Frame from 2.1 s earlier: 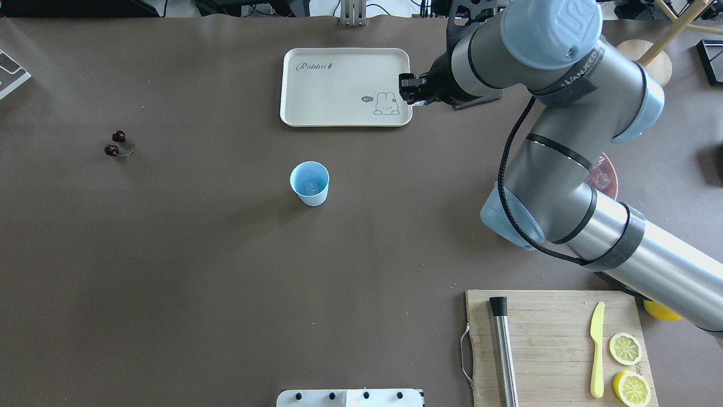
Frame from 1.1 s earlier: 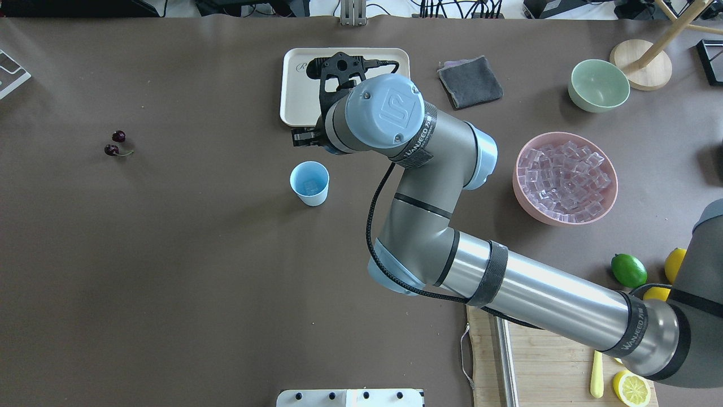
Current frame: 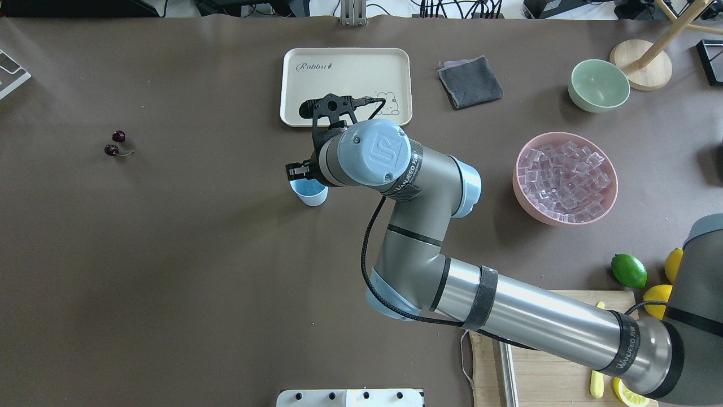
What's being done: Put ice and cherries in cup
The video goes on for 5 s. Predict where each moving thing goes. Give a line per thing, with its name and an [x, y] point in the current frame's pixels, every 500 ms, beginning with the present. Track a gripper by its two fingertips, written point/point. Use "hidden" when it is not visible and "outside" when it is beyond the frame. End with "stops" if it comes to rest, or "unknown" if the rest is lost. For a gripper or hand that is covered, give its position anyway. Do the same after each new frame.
pair of dark cherries: [116, 144] [116, 144] [116, 144] [116, 144] [116, 144] [116, 144] [116, 144] [116, 144] [118, 143] [141, 125] [175, 102]
robot's left gripper: outside outside/[16, 64] [25, 69]/[67, 80] [65, 90]/[108, 98] [72, 112]/[111, 119] [97, 143]/[132, 152] [101, 152]/[132, 161] [99, 155]/[127, 164] [110, 158]/[121, 161] [121, 139]/[128, 142] [160, 108]/[167, 110]
robot's right gripper: [300, 171]/[328, 166] [332, 126]/[376, 122] [445, 57]/[489, 56] [586, 65]/[631, 59] [678, 81]/outside [701, 87]/outside [702, 86]/outside [701, 84]/outside [703, 87]/outside [708, 96]/outside [711, 100]/outside

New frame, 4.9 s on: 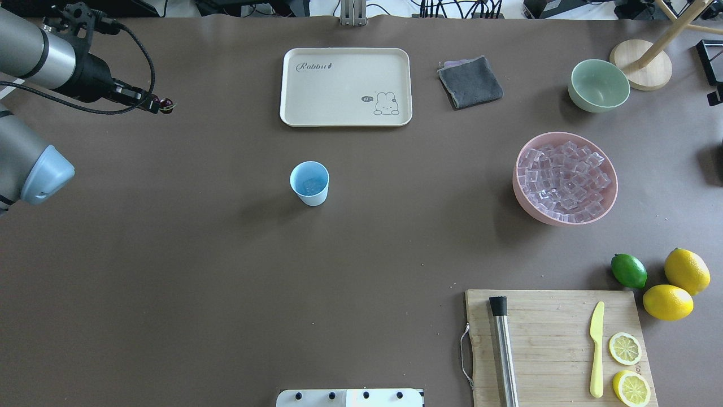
pair of dark cherries: [165, 106] [229, 108] [284, 140] [297, 166] [308, 188] stops
robot's left gripper: [152, 112]/[159, 115] [221, 116]/[228, 118] [272, 151]/[280, 154] [292, 177]/[299, 181] [290, 182]/[303, 188] [245, 151]/[279, 165] [148, 108]/[184, 114] [48, 79]/[85, 83] outside/[2, 84] outside outside
robot's right gripper: [711, 100]/outside [711, 101]/outside [712, 103]/outside [712, 103]/outside [712, 102]/outside outside outside outside outside outside outside

